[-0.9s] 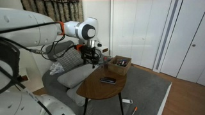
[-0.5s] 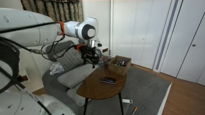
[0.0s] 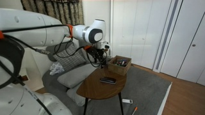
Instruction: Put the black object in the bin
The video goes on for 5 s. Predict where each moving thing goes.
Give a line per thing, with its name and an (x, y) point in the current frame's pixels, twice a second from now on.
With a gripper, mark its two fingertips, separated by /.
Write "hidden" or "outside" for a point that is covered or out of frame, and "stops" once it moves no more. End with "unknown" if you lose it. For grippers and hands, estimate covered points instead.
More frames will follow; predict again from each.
black oblong case: (108, 80) (108, 80) (108, 80) (108, 80) (108, 81) (108, 81) (108, 77) (107, 71) (107, 64) (108, 55) (108, 51)
gripper: (102, 68)/(96, 63) (107, 77)/(104, 71) (106, 83)/(106, 77) (109, 82)/(108, 76) (110, 82)/(110, 76) (111, 84)/(111, 78) (112, 84)/(112, 79) (112, 74)/(111, 70) (112, 64)/(110, 61) (114, 55)/(111, 53) (112, 49)/(109, 48)

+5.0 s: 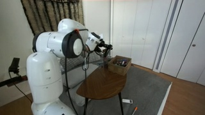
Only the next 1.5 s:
black oblong case: (108, 51) (108, 51) (108, 53) (108, 56)

